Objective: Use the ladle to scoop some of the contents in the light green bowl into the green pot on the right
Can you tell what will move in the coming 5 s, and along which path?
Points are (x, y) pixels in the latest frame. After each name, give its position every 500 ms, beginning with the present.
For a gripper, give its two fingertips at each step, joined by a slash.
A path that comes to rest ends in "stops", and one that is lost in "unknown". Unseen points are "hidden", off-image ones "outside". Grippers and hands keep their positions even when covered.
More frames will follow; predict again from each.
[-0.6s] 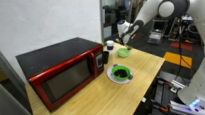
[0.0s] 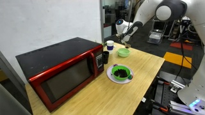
wooden ladle: (123, 42) (123, 40) (122, 38) (122, 36) (122, 35) (123, 35) (123, 35) (123, 36) (122, 36) (121, 35) (121, 34)
gripper: (124, 41)/(122, 42) (123, 37)/(122, 38) (123, 37)/(121, 38) (123, 36)/(121, 37) (124, 36)/(122, 37) (124, 35)/(123, 36) (123, 36)/(122, 37) (123, 37)/(122, 38) (123, 37)/(122, 38) (122, 36)/(121, 37) (121, 35)/(120, 36)

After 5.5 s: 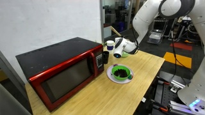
wooden ladle: (120, 35) (121, 36) (123, 38) (123, 41) (123, 43) (125, 42) (127, 41) (130, 47) (134, 55) (135, 58) (135, 61)
gripper: (121, 36)/(120, 37) (122, 38)/(121, 39) (123, 38)/(122, 40) (123, 40)/(122, 42) (122, 43)/(122, 45) (124, 38)/(124, 39) (126, 40)/(125, 41) (129, 48)/(129, 49) (132, 55)/(132, 56) (136, 59)/(136, 60) (135, 60)/(135, 63)

